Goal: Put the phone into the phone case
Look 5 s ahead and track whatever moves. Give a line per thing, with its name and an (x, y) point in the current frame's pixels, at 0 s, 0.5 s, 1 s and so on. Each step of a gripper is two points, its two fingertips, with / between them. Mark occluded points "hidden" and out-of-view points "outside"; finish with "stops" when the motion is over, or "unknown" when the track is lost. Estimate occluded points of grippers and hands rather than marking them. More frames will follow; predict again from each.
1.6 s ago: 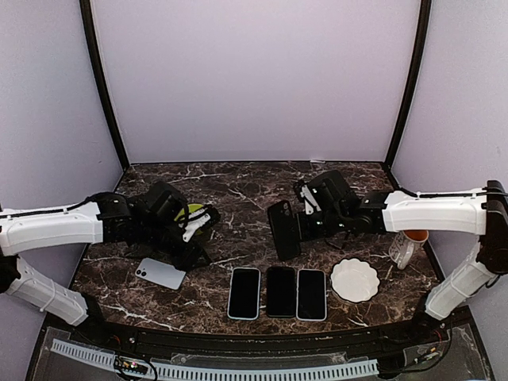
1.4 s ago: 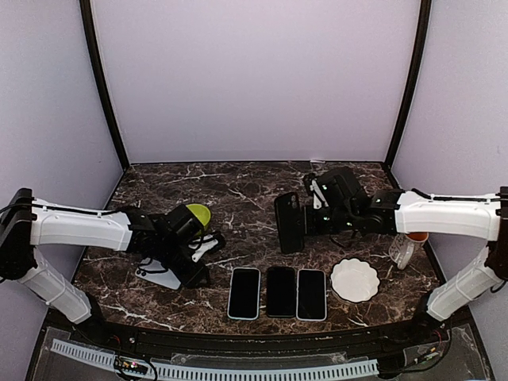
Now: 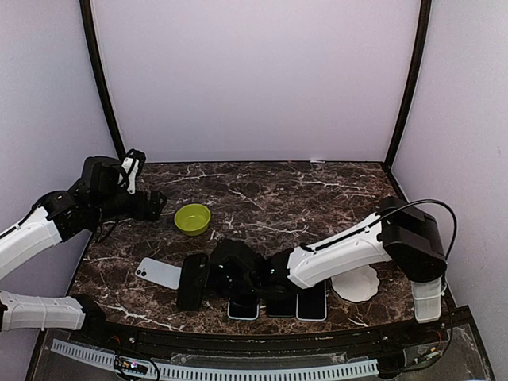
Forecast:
black phone case: (193, 282) (196, 290) (198, 292) (201, 294) stops
robot's left gripper: (136, 193)/(166, 200) (133, 193)/(164, 199) (131, 193)/(162, 199) (117, 191)/(148, 192) (114, 193)/(144, 192) (116, 194)/(146, 193) (116, 194)/(146, 193) (118, 195)/(147, 194) (134, 242)/(154, 239) (140, 261)/(155, 255) (149, 269)/(160, 264)
robot's right gripper: (198, 281)/(199, 282) (207, 296)/(213, 299) (187, 274)/(212, 276) (161, 270)/(189, 255) (162, 286)/(181, 265) (165, 289)/(182, 267) (169, 285)/(177, 274) (167, 285)/(180, 268) (168, 276)/(185, 259) (166, 280)/(184, 259) (166, 290)/(183, 265)

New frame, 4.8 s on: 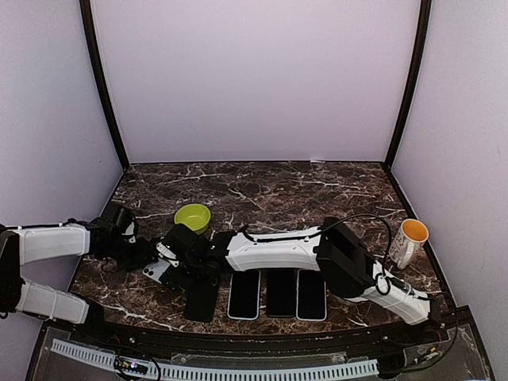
black phone case: (202, 295) (204, 296) (205, 297) (206, 298) (206, 298) (206, 298) (209, 299) (210, 300) stops
pale blue phone: (167, 273) (169, 273) (172, 274) (174, 273) (175, 273) (175, 273) (175, 273) (175, 273) (177, 273) (188, 265) (210, 264)
robot's left gripper: (146, 265)/(157, 260) (142, 268)/(156, 261) (132, 244)/(147, 237) (137, 257)/(152, 251) (141, 282)/(153, 275) (142, 284)/(153, 277) (144, 282)/(155, 275) (144, 280)/(156, 274) (150, 274)/(159, 269) (174, 255)/(183, 250) (226, 245)/(241, 245)
robot's right gripper: (165, 285)/(183, 261) (167, 290)/(182, 267) (172, 287)/(181, 272) (176, 281)/(188, 264) (198, 265)/(208, 257) (201, 311)/(204, 308) (218, 312)/(221, 308) (204, 298)/(212, 291) (202, 260)/(214, 253) (216, 254)/(231, 248) (250, 238)/(270, 233)

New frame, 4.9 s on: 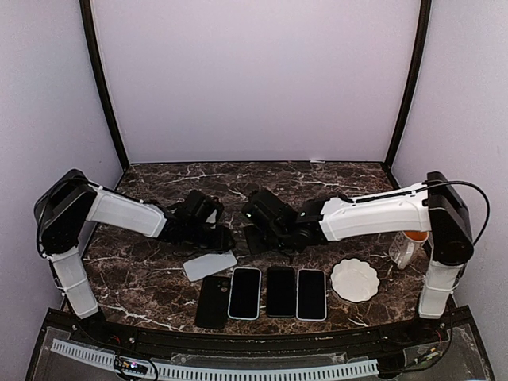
pale blue phone: (210, 264) (210, 264) (210, 264) (210, 264) (210, 264) (210, 264) (213, 261) (231, 232) (246, 208) (250, 198) (252, 198)
robot's left gripper: (222, 247)/(234, 246) (215, 234)/(233, 256) (210, 244)/(220, 271) (213, 251)/(223, 275) (216, 251)/(226, 274) (217, 253)/(225, 271) (219, 252)/(227, 270) (232, 223)/(241, 242) (250, 182)/(253, 208) (255, 172)/(252, 199) (257, 173)/(253, 201)
robot's right gripper: (247, 238)/(266, 233) (266, 244)/(288, 238) (270, 238)/(303, 228) (274, 243)/(306, 230) (273, 248)/(305, 234) (273, 250)/(304, 235) (274, 249)/(305, 233) (273, 235)/(300, 215) (261, 229)/(274, 194) (248, 223)/(255, 185) (241, 216)/(245, 187)

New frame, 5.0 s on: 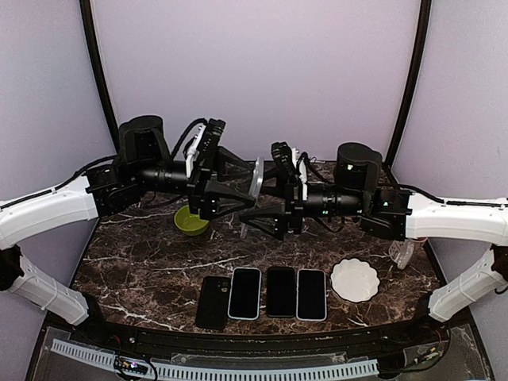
pale blue phone: (252, 198) (253, 200) (264, 215) (272, 227) (277, 234) (280, 235) (285, 224) stops
robot's left gripper: (257, 173)/(253, 202) (251, 167)/(253, 200) (194, 215)/(211, 231) (193, 294)/(202, 308) (212, 326)/(215, 340) (222, 324)/(223, 332) (228, 318)/(228, 337) (213, 323)/(213, 333) (214, 325)/(213, 327) stops
robot's right gripper: (241, 216)/(246, 186) (241, 215)/(246, 191) (247, 216)/(270, 210) (258, 233)/(282, 232) (260, 237)/(285, 235) (263, 237)/(288, 234) (269, 226)/(294, 223) (273, 222)/(297, 219) (271, 226)/(295, 223) stops

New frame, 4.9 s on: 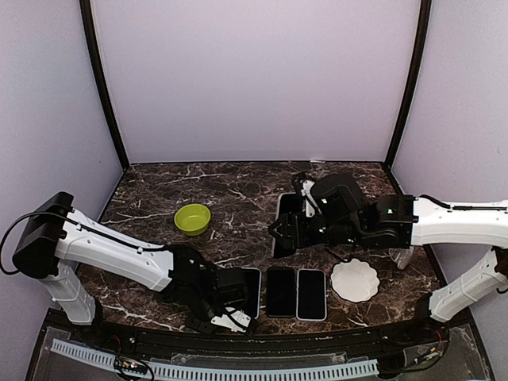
phone in light blue case: (245, 294) (249, 293) (252, 293) (255, 292) stops
robot's left gripper: (217, 324)/(216, 325) (220, 323)/(220, 323) (227, 323)/(226, 324) (229, 321)/(228, 321) (228, 319)/(228, 319) (230, 316)/(230, 317) (245, 285)/(241, 311) (175, 219)/(199, 246) (131, 221)/(162, 223) (124, 221)/(155, 220) (124, 222)/(156, 220)
robot's right gripper: (271, 227)/(295, 224) (275, 226)/(298, 223) (277, 226)/(300, 223) (280, 229)/(305, 226) (275, 226)/(301, 224) (273, 227)/(299, 224) (267, 226)/(294, 223) (235, 231)/(263, 233) (195, 268)/(224, 269) (205, 280)/(233, 281) (205, 286)/(234, 286)

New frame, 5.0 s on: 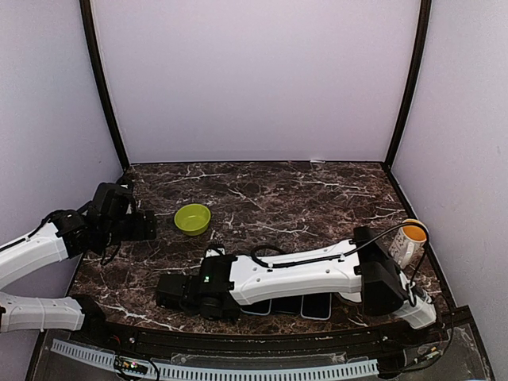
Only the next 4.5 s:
robot's left gripper: (124, 222)/(156, 220) (124, 222)/(155, 220) (124, 223)/(155, 220) (125, 223)/(156, 221) (125, 224)/(156, 221) (124, 224)/(155, 221) (124, 224)/(155, 222) (130, 225)/(159, 223) (170, 251)/(185, 252) (184, 283)/(197, 286)
robot's right gripper: (205, 286)/(234, 286) (210, 288)/(238, 289) (211, 287)/(238, 287) (212, 285)/(239, 286) (214, 287)/(240, 287) (213, 286)/(244, 287) (209, 288)/(239, 286) (226, 294)/(242, 293) (227, 283)/(238, 283) (222, 284)/(236, 283)

